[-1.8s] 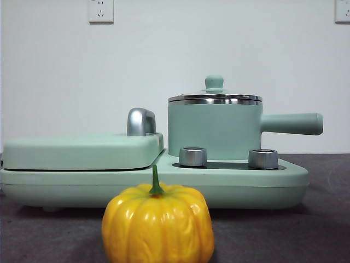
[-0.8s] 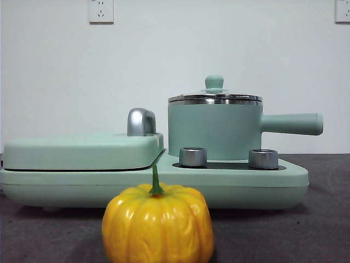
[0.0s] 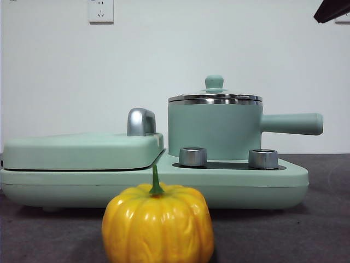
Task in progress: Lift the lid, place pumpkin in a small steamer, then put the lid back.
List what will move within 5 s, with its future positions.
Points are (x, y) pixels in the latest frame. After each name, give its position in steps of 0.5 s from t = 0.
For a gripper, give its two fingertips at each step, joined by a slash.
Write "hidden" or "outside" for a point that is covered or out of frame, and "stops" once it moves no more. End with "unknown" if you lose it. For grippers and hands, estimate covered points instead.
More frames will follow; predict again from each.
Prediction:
glass lid with green knob: (215, 93) (215, 93) (215, 93) (215, 93) (215, 93) (215, 93) (214, 88) (205, 75) (161, 48) (105, 36) (57, 32)
left gripper: outside outside (142, 27)/(164, 14) (171, 40)/(195, 29) (203, 65)/(227, 58) (212, 84)/(230, 80) (215, 78)/(225, 75) (207, 62)/(216, 58) (166, 35)/(174, 30) (114, 23)/(123, 19) (68, 19)/(76, 16)
right gripper: (316, 19)/(320, 22) (309, 20)/(328, 23) (302, 6)/(322, 9) (300, 0)/(319, 3) (300, 0)/(319, 3) (300, 0)/(319, 3) (300, 0)/(319, 3) (299, 0)/(318, 3) (287, 3)/(305, 9) (244, 28)/(254, 47) (187, 120)/(195, 126)

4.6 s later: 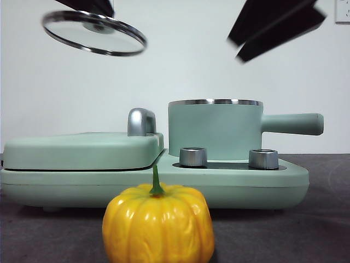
glass lid with green knob: (95, 31) (46, 32) (42, 26) (41, 25) (41, 25) (41, 25) (41, 25) (41, 25) (41, 25) (44, 24) (58, 19)
yellow pumpkin: (158, 225) (158, 225) (158, 225) (174, 178) (246, 62) (228, 59) hidden hidden hidden hidden hidden
left gripper: (104, 19)/(113, 14) (58, 20)/(66, 16) (54, 13)/(62, 9) (53, 12)/(60, 8) (52, 12)/(60, 8) (52, 12)/(60, 8) (52, 12)/(60, 8) (52, 12)/(60, 8) (53, 12)/(60, 8) (55, 11)/(63, 6) (69, 2)/(77, 1)
right gripper: (232, 43)/(241, 60) (175, 143)/(183, 145) (155, 230)/(179, 209) (164, 176)/(204, 164) (226, 46)/(288, 54) (210, 50)/(257, 57) (201, 108)/(234, 110) (198, 127)/(229, 129) (197, 77)/(230, 81) (223, 22)/(259, 30) outside

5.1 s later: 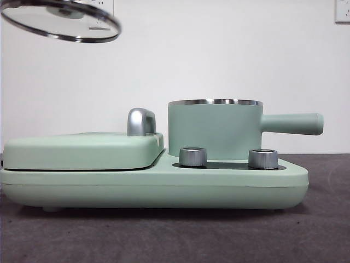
glass lid with green knob: (61, 18) (117, 10) (169, 46) (206, 71) (212, 81) (213, 86) (214, 89) (214, 90) (215, 92) stops
left gripper: (72, 0)/(80, 0) outside outside (205, 59)/(215, 53) (211, 69)/(221, 63) (213, 73)/(222, 69) (214, 77)/(224, 73) (214, 78)/(224, 74) (216, 83)/(226, 80) (208, 87)/(228, 84) (191, 70)/(215, 60)

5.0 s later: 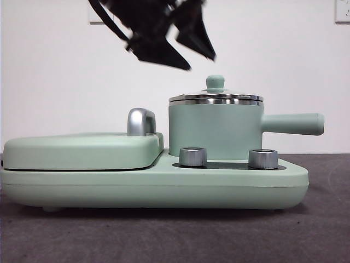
left gripper: (190, 69)/(214, 59) (151, 47)/(176, 28) (113, 47)/(137, 26) (68, 41)/(93, 16) (52, 29)/(65, 17) (51, 21)/(57, 18) outside outside outside outside outside
right gripper: outside outside (283, 10)/(321, 26) (254, 25)/(290, 42) (249, 34)/(267, 44) (255, 36)/(261, 40) (255, 36)/(261, 40) (255, 36)/(261, 40) (255, 36)/(260, 40) (256, 35)/(261, 40) (283, 23)/(288, 27)

